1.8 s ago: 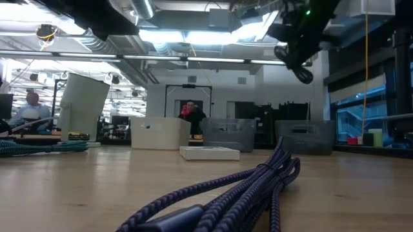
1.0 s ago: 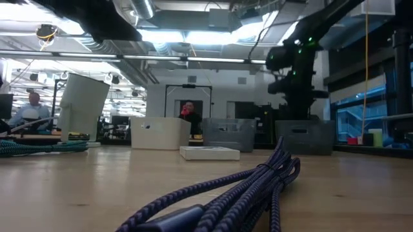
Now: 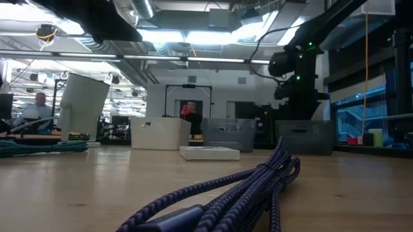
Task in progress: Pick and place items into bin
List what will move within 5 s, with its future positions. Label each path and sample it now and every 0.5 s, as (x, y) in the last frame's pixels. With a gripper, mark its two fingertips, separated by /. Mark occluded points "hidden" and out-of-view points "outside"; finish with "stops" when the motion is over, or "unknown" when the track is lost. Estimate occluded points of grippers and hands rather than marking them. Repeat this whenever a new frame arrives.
teal braided cable: (35, 148) (35, 148) (35, 148) (35, 148) (35, 148) (35, 148) (55, 139) (139, 76) (194, 32) (216, 25) (225, 30)
robot's left gripper: (143, 40)/(143, 40) (145, 45)/(145, 45) (144, 56)/(148, 50) (103, 95)/(111, 92) (43, 129)/(56, 129) (9, 146)/(20, 150) (25, 155)/(27, 155) (139, 87)/(141, 86) (208, 26)/(209, 24) (235, 22)/(235, 21) (233, 25)/(234, 23)
robot's right gripper: (298, 130)/(305, 130) (296, 109)/(303, 111) (288, 100)/(294, 103) (281, 97)/(288, 101) (276, 95)/(283, 99) (276, 95)/(283, 99) (276, 95)/(282, 99) (264, 87)/(269, 92) (225, 18)/(224, 29) (221, 3)/(220, 14) (221, 9)/(220, 11)

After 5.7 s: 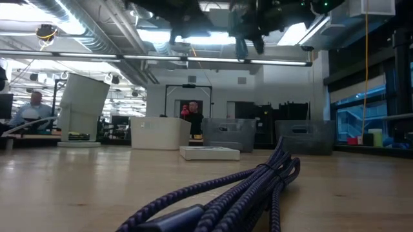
teal braided cable: (239, 36) (272, 77) (296, 106) hidden hidden hidden hidden hidden hidden hidden hidden
robot's left gripper: (212, 36)/(217, 29) (167, 58)/(171, 54) (146, 54)/(148, 53) (142, 46)/(142, 46) (143, 46)/(143, 46) (161, 44)/(161, 43) (200, 57)/(200, 57) (209, 77)/(209, 77) (201, 89)/(204, 86) (186, 128)/(196, 123) (183, 148)/(191, 145)
robot's right gripper: (230, 35)/(230, 36) (263, 84)/(264, 85) (287, 118)/(289, 119) (304, 126)/(307, 127) (302, 124)/(311, 127) (301, 83)/(304, 86) (293, 78)/(293, 78) (287, 75)/(287, 75) (264, 97)/(265, 98) (247, 111)/(247, 112) (246, 124)/(246, 125)

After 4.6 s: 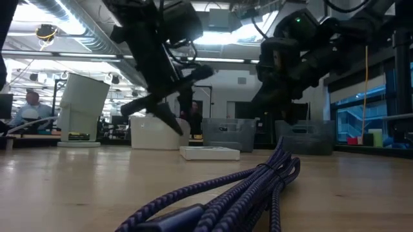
robot's left gripper: (184, 134)/(194, 130) (184, 148)/(191, 145) (192, 145)/(199, 141) (189, 145)/(196, 142) (184, 144)/(190, 141) (177, 136)/(184, 133) (180, 147)/(187, 144) (177, 150)/(185, 148) (176, 154)/(184, 152) (182, 146)/(189, 143) (173, 149)/(181, 147)
robot's right gripper: (246, 116)/(246, 117) (246, 124)/(246, 125) (246, 124)/(246, 125) (246, 124)/(246, 125) (246, 124)/(247, 125) (247, 124)/(247, 125) (248, 127)/(248, 128) (240, 137)/(245, 148) (229, 128)/(234, 141) (227, 133)/(234, 146) (227, 133)/(234, 146)

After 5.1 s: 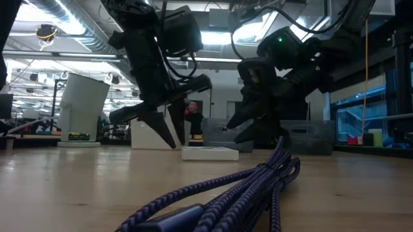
flat white box: (210, 153) (211, 153) (211, 151) (209, 148) (208, 144) (208, 124) (210, 92) (215, 83) (226, 109) (229, 120) (227, 133)
robot's left gripper: (175, 149)/(183, 146) (175, 151)/(183, 148) (175, 153)/(182, 150) (171, 154)/(179, 152) (173, 154)/(180, 152) (176, 140)/(184, 137) (169, 66)/(172, 63) (143, 69)/(145, 67) (134, 82)/(136, 80) (138, 80)/(139, 78) (139, 79)/(140, 76)
robot's right gripper: (227, 133)/(234, 146) (228, 134)/(234, 147) (231, 146)/(239, 158) (225, 144)/(232, 157) (211, 139)/(217, 153) (213, 136)/(215, 141) (211, 78)/(212, 82) (224, 83)/(226, 86) (233, 114)/(235, 116) (228, 118)/(231, 120) (227, 117)/(231, 121)

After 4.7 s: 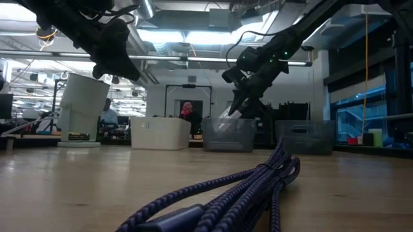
flat white box: (228, 121) (226, 140) stops
robot's left gripper: (138, 79)/(139, 77) (141, 75)/(143, 73) (141, 75)/(143, 73) (150, 64)/(150, 62) (152, 59)/(153, 58) (151, 52)/(150, 50) (132, 48)/(132, 47) (103, 32)/(103, 32) (92, 39)/(92, 39) stops
robot's right gripper: (228, 118)/(231, 120) (226, 116)/(233, 123) (236, 94)/(242, 101) (250, 62)/(252, 67) (279, 73)/(274, 77) (260, 92)/(253, 93) (261, 89)/(254, 92) (262, 74)/(253, 77) (264, 72)/(254, 76) (274, 80)/(259, 86) (282, 112)/(235, 118)

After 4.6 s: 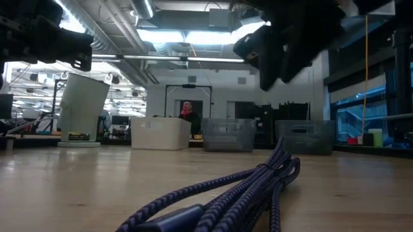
purple braided cable: (229, 196) (231, 196) (232, 196) (286, 150) (315, 121) (310, 120) (304, 119) (304, 125) (304, 133) hidden hidden
robot's right gripper: (283, 89)/(264, 96) (293, 127)/(232, 128) outside/(256, 218) (314, 183)/(311, 182) (331, 116)/(329, 116) (304, 93)/(305, 93) (296, 130)/(297, 130) (300, 134)/(302, 135) (302, 135)/(307, 136) (295, 118)/(303, 121) (314, 99)/(314, 100)

